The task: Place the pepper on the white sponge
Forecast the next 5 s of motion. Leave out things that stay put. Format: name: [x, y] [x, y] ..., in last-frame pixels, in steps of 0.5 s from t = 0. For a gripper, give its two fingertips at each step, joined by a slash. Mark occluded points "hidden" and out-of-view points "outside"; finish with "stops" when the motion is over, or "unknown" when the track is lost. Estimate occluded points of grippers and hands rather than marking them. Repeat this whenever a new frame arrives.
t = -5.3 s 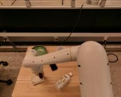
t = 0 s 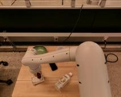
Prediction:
robot's right gripper: [39, 76]/[38, 77] [39, 76]/[38, 77] [39, 76]/[38, 77] [39, 76]/[38, 77] [39, 76]/[37, 77] [39, 76]/[38, 77] [39, 76]/[38, 77] [39, 76]/[37, 77] [39, 76]/[37, 77] [39, 77]/[37, 78] [41, 77]/[34, 82]

